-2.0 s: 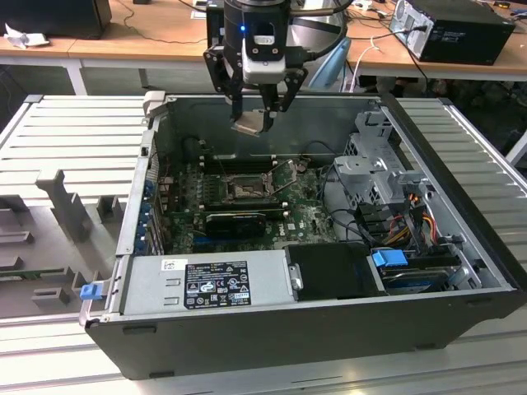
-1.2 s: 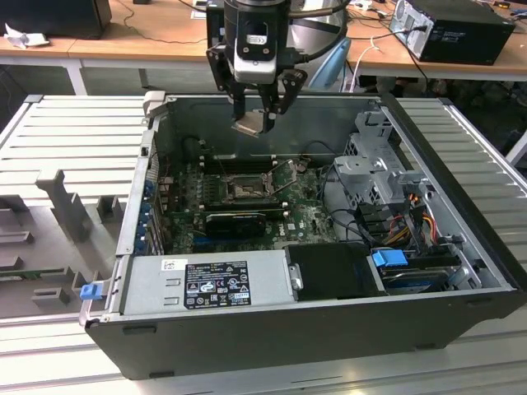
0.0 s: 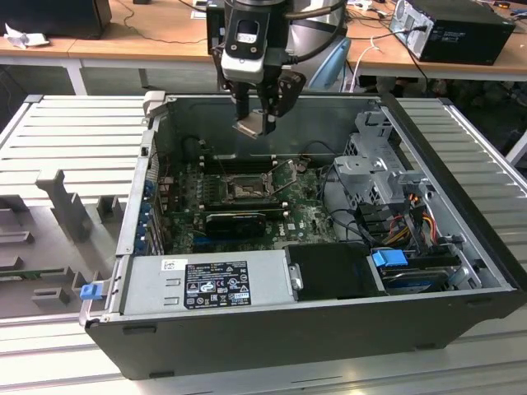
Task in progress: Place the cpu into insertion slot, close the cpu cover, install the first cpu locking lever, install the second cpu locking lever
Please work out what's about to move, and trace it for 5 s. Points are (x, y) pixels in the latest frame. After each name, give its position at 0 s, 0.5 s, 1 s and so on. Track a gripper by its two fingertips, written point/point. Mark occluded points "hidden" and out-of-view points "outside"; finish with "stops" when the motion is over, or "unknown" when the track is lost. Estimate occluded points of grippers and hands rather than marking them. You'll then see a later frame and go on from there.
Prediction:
square silver CPU: (253, 125) (254, 126) (254, 126) (255, 127) (255, 129) (255, 130) (255, 131) (256, 132) stops
gripper: (266, 133)/(244, 120) (266, 134)/(246, 121) (266, 135)/(247, 121) (266, 137)/(248, 123) (266, 139)/(249, 124) (265, 140)/(249, 125) (265, 141)/(250, 126) (265, 142)/(250, 127) stops

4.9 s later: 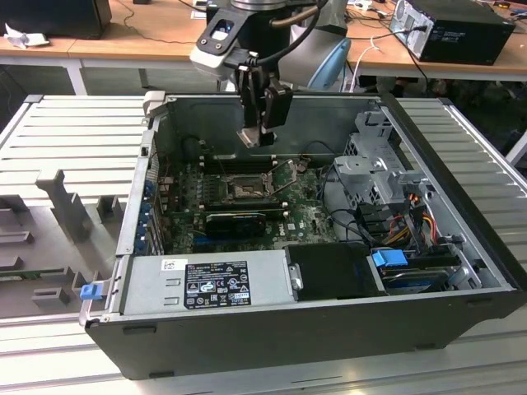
square silver CPU: (256, 136) (257, 137) (257, 138) (258, 140) (259, 143) (259, 144) (260, 147) (260, 149) (260, 152) (260, 156) (259, 159)
gripper: (264, 145)/(252, 130) (263, 147)/(252, 131) (263, 148)/(253, 133) (263, 150)/(254, 134) (263, 152)/(255, 137) (263, 154)/(255, 139) (263, 156)/(256, 141) (262, 159)/(256, 144) (261, 161)/(256, 146) (261, 163)/(256, 147) (260, 166)/(256, 150)

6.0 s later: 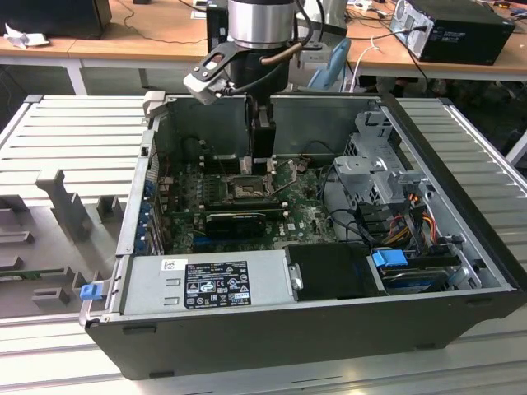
square silver CPU: (258, 166) (256, 163) (254, 162) (254, 165) (253, 168) (253, 174) (253, 179) stops
gripper: (258, 175)/(255, 160) (257, 172)/(254, 156) (255, 169)/(253, 152) (254, 173)/(252, 156) (254, 178)/(252, 160) (253, 184)/(252, 167) (253, 189)/(251, 172) stops

